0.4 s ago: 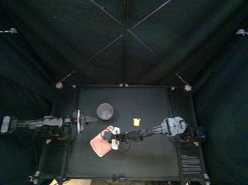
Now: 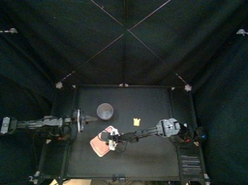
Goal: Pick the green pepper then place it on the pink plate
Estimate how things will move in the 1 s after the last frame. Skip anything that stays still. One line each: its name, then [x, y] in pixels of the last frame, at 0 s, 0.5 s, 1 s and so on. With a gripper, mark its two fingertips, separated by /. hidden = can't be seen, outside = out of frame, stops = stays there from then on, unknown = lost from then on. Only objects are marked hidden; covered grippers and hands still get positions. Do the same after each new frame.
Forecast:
right gripper: [105, 143]/[107, 135] [107, 141]/[108, 130] [116, 136]/[118, 126]

